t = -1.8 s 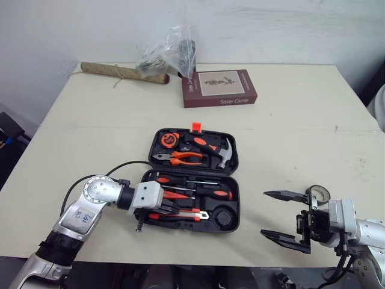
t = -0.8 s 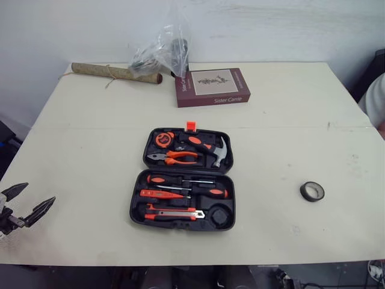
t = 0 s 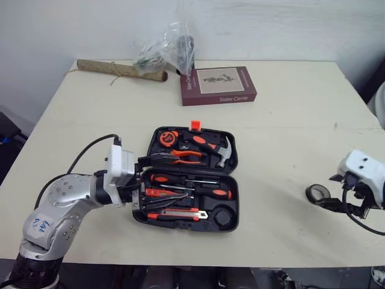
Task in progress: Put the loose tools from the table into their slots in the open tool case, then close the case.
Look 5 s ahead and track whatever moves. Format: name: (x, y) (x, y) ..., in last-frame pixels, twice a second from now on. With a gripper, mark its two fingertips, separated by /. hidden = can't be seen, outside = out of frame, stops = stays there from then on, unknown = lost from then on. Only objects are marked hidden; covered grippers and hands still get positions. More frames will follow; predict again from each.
black tape roll: (318, 194) (319, 194) (317, 194) (233, 197) (224, 215) (230, 215) (231, 216) stops
left gripper: (179, 158)/(189, 194) (192, 166)/(199, 203) (198, 176)/(197, 220) (180, 180)/(182, 220) (165, 185)/(173, 226) (167, 185)/(174, 225) (166, 187)/(172, 227) (164, 187)/(169, 226) (161, 184)/(165, 215) (158, 180)/(160, 200) (155, 177)/(156, 185)
right gripper: (329, 179)/(314, 203) (317, 195)/(312, 207) (313, 195)/(311, 202) (231, 200)/(229, 208) (226, 216)/(224, 226) (231, 216)/(230, 225) (234, 210)/(246, 232) (224, 210)/(232, 225) (220, 205)/(220, 209) (225, 192)/(225, 196) (230, 179)/(230, 183)

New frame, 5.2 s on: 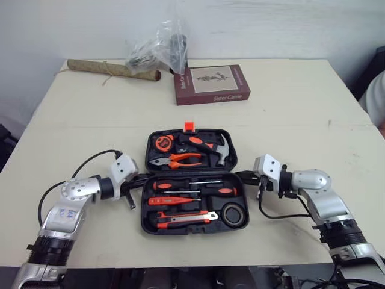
black tape roll: (233, 214) (232, 212) (231, 210) (231, 208) (231, 208) (230, 208) (231, 203) (235, 188) (237, 189) hidden hidden
black tool case: (194, 182) (193, 180) (193, 177) (192, 176) (192, 175) (192, 175) (193, 169) (197, 154) (204, 172) (209, 180) (205, 181)
left gripper: (154, 175)/(154, 179) (149, 174)/(149, 177) (144, 172)/(145, 175) (143, 168)/(144, 170) (148, 160)/(148, 162) (153, 151)/(153, 154) (152, 147)/(153, 150) (147, 140)/(150, 144) (136, 160)/(141, 169) (125, 157)/(126, 160) (162, 155)/(162, 158)
right gripper: (232, 174)/(232, 178) (235, 171)/(234, 176) (238, 168)/(237, 175) (238, 163)/(237, 171) (234, 157)/(233, 163) (229, 151)/(229, 155) (230, 146)/(230, 150) (239, 133)/(237, 138) (254, 157)/(249, 166) (262, 203)/(262, 206) (235, 205)/(235, 207)

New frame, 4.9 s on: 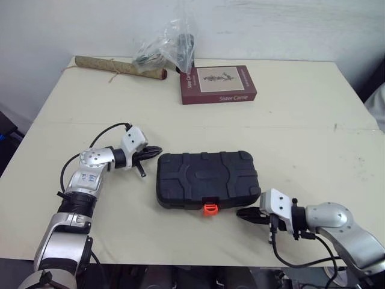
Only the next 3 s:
black tool case: (208, 180) (194, 185) (195, 184) (197, 184) (199, 184) (194, 184) (193, 184)
left gripper: (161, 148)/(162, 151) (164, 184)/(164, 187) (195, 176)/(195, 180) (215, 172)/(216, 176) (216, 171)/(217, 175) (211, 171)/(212, 174) (209, 171)/(210, 174)
right gripper: (236, 212)/(236, 214) (227, 176)/(227, 179) (238, 175)/(237, 178) (238, 181)/(237, 183) (233, 197)/(232, 199) (227, 197)/(226, 200) (223, 191)/(222, 194)

